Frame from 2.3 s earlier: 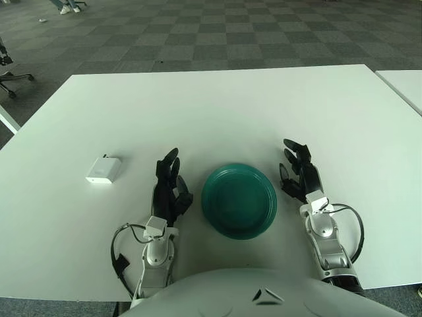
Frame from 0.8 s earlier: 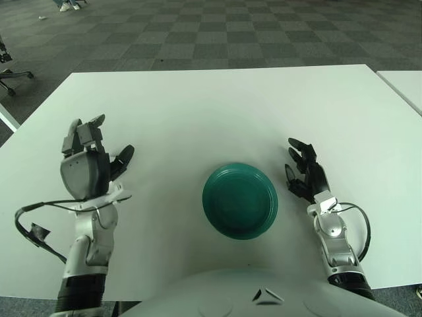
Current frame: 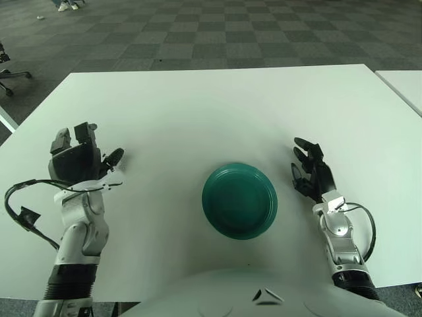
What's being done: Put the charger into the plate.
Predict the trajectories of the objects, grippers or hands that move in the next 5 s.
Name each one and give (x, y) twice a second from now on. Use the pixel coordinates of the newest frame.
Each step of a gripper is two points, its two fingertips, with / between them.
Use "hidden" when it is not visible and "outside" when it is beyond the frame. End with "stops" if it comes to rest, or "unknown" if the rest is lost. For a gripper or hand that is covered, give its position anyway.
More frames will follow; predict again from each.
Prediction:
left robot gripper: (121, 149)/(96, 125) (127, 154)/(104, 132) (129, 159)/(108, 141) (128, 162)/(107, 146) (124, 162)/(103, 149) (122, 161)/(101, 151) (123, 159)/(102, 151) (124, 157)/(104, 149) (125, 155)/(105, 148) (125, 153)/(111, 148) (125, 151)/(116, 149)
right robot gripper: (293, 163)/(295, 139) (295, 159)/(296, 137) (297, 158)/(299, 137) (297, 159)/(298, 137) (298, 159)/(299, 137) (300, 159)/(301, 137) (303, 158)/(303, 137) (305, 157)/(305, 137) (308, 157)/(307, 136) (310, 155)/(309, 135) (312, 153)/(312, 134)

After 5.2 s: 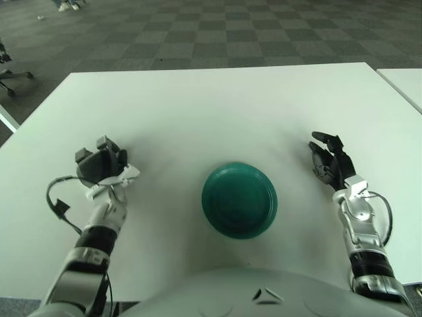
left robot gripper: (125, 150)/(119, 149) (128, 150)/(121, 145) (126, 148)/(120, 141) (135, 147)/(131, 140) (144, 132)/(139, 124) (152, 129)/(149, 119) (164, 131)/(163, 121) (187, 138)/(188, 128) (205, 143)/(208, 134) (222, 153)/(226, 145) (239, 162)/(245, 155)
right robot gripper: (313, 153)/(313, 133) (319, 140)/(322, 127) (323, 138)/(327, 126) (321, 136)/(325, 123) (318, 140)/(321, 128) (316, 139)/(319, 127) (313, 139)/(317, 126) (313, 141)/(317, 129) (318, 139)/(322, 126) (312, 144)/(316, 132) (305, 150)/(309, 138)

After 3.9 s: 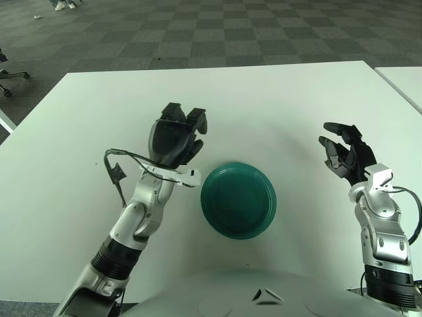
left robot gripper: (201, 141)/(204, 132) (218, 151)/(223, 143) (235, 160)/(241, 153) (253, 170)/(259, 164) (249, 187)/(258, 181) (247, 194)/(256, 188) (250, 202)/(258, 190) (253, 208)/(263, 185) (255, 212)/(272, 169) (249, 200)/(263, 142) (227, 176)/(230, 122)
right robot gripper: (320, 137)/(324, 125) (313, 143)/(317, 131) (306, 149)/(310, 137) (299, 155)/(303, 143) (301, 141)/(309, 129) (297, 158)/(300, 139) (289, 156)/(292, 133) (283, 157)/(283, 132) (287, 158)/(279, 136) (300, 160)/(295, 139) (303, 169)/(309, 146)

